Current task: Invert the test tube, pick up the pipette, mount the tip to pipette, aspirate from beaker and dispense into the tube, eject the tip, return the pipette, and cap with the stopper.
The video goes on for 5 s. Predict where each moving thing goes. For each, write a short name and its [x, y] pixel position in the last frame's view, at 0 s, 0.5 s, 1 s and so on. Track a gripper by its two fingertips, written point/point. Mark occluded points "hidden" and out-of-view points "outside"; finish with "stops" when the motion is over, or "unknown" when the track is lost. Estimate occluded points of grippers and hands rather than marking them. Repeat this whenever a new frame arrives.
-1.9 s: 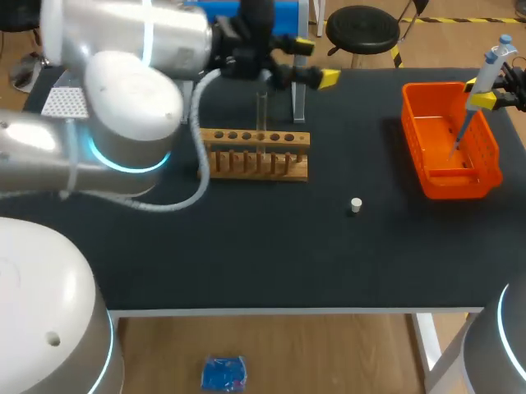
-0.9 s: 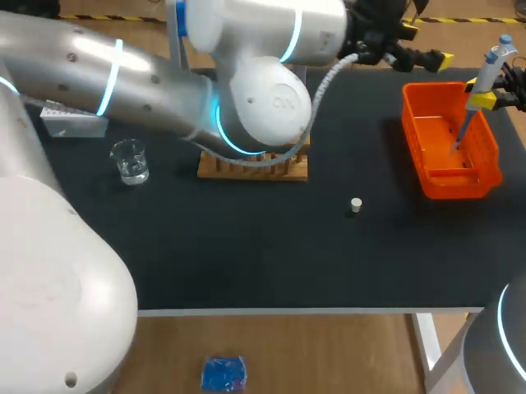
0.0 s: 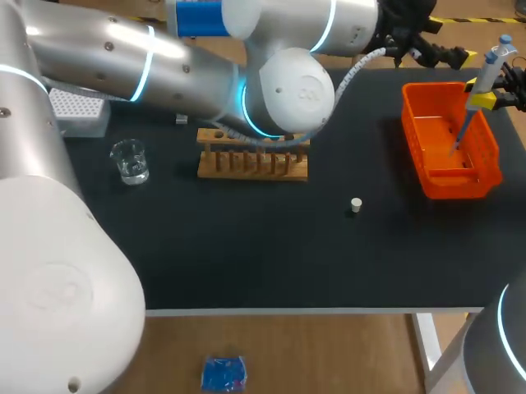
robot's left gripper: [445, 27]/[474, 53] [473, 29]/[487, 44] [482, 38]/[483, 38] [484, 36]/[484, 36] [494, 42]/[494, 42] [495, 45]/[495, 45] [492, 48]/[492, 48] [491, 50]/[491, 50] [488, 56]/[488, 56] [484, 51]/[484, 51] [488, 40]/[488, 40]

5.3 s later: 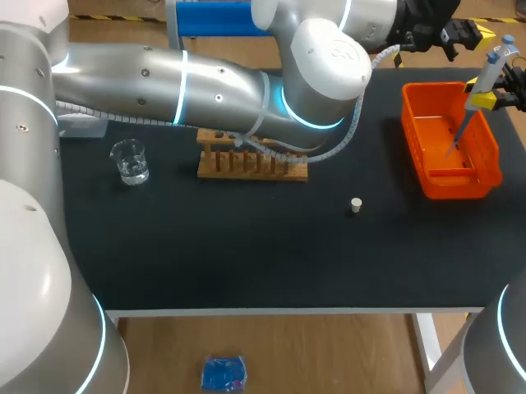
robot's left gripper: [494, 36]/[494, 36] [499, 38]/[499, 38] [496, 41]/[496, 41] [495, 43]/[495, 43] [493, 48]/[493, 48] [490, 54]/[490, 54] [489, 54]/[489, 54] [490, 39]/[490, 39] [498, 37]/[498, 37] [500, 42]/[500, 42] [499, 47]/[499, 47]

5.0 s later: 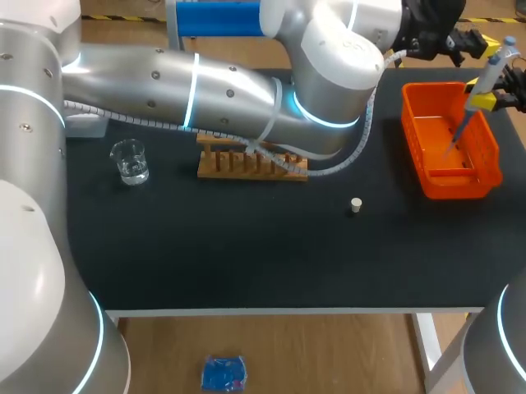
clear pipette tip: [449, 150] [449, 151] [446, 164] [442, 180] stops
robot's left gripper: [499, 46]/[499, 46] [498, 50]/[498, 50] [497, 55]/[497, 55] [498, 46]/[498, 46] [489, 31]/[499, 44] [458, 33]/[481, 60] [427, 60]/[447, 89] [410, 84]/[421, 113] [387, 116]/[401, 145] [362, 129]/[378, 162] [343, 118]/[358, 151]

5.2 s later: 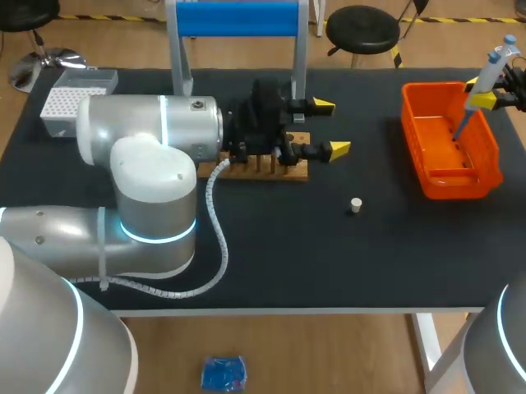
grey and blue pipette: [485, 85] [485, 85] [485, 85] [484, 86] [482, 88] [469, 89] [439, 92] [411, 97] [382, 102] [376, 103] [376, 103]
robot's left gripper: [336, 110]/[350, 144] [328, 102]/[342, 136] [325, 95]/[339, 130] [325, 93]/[338, 128] [325, 93]/[338, 128] [325, 93]/[338, 128] [325, 93]/[338, 128] [325, 93]/[338, 128] [325, 93]/[338, 128] [324, 93]/[337, 127] [305, 89]/[320, 124]
robot's right gripper: [468, 98]/[463, 90] [468, 98]/[463, 90] [468, 98]/[463, 90] [468, 98]/[463, 90] [468, 98]/[463, 90] [455, 102]/[450, 93] [414, 108]/[410, 99] [366, 116]/[363, 106] [358, 120]/[355, 110] stops

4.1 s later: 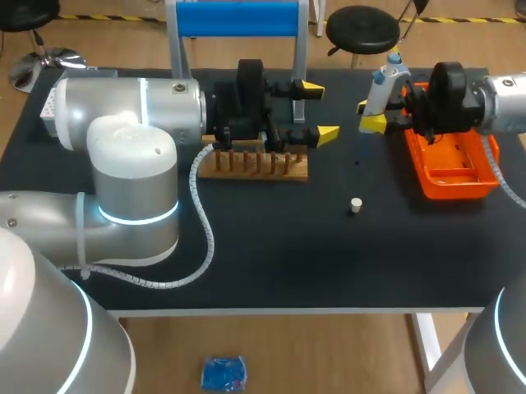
grey and blue pipette: [376, 103] [376, 103] [376, 103] [369, 105] [360, 106] [351, 107] [324, 112] [301, 115] [288, 114] [282, 115] [281, 116]
robot's left gripper: [325, 93]/[338, 128] [321, 91]/[335, 125] [300, 90]/[315, 125] [285, 91]/[298, 126] [283, 89]/[297, 124] [283, 89]/[297, 124] [283, 89]/[297, 124] [283, 89]/[297, 124] [283, 89]/[297, 124] [283, 89]/[297, 124] [286, 97]/[293, 115]
robot's right gripper: [358, 120]/[355, 111] [358, 120]/[355, 111] [358, 120]/[355, 111] [358, 120]/[355, 111] [358, 120]/[355, 111] [338, 124]/[336, 114] [306, 130]/[303, 120] [276, 134]/[274, 124] [265, 131]/[263, 121] [261, 130]/[259, 119] [260, 130]/[259, 119]

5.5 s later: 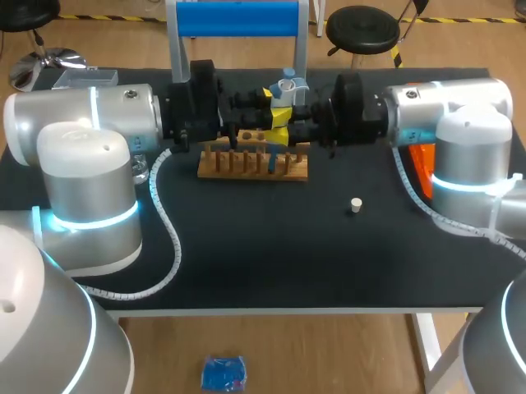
grey and blue pipette: [280, 117] [281, 117] [282, 117] [282, 117] [282, 117] [282, 117] [277, 114] [238, 91] [206, 68] [180, 46] [160, 29]
robot's left gripper: [287, 99]/[291, 109] [288, 101]/[292, 111] [288, 101]/[292, 111] [288, 101]/[292, 111] [288, 101]/[292, 111] [288, 101]/[292, 111] [288, 101]/[292, 111] [265, 87]/[270, 96] [182, 40]/[187, 48] [141, 17]/[146, 22] [163, 11]/[170, 14]
robot's right gripper: [261, 132]/[260, 121] [269, 138]/[264, 103] [320, 117]/[319, 83] [320, 63]/[330, 34] [288, 40]/[302, 14] [272, 39]/[287, 13] stops

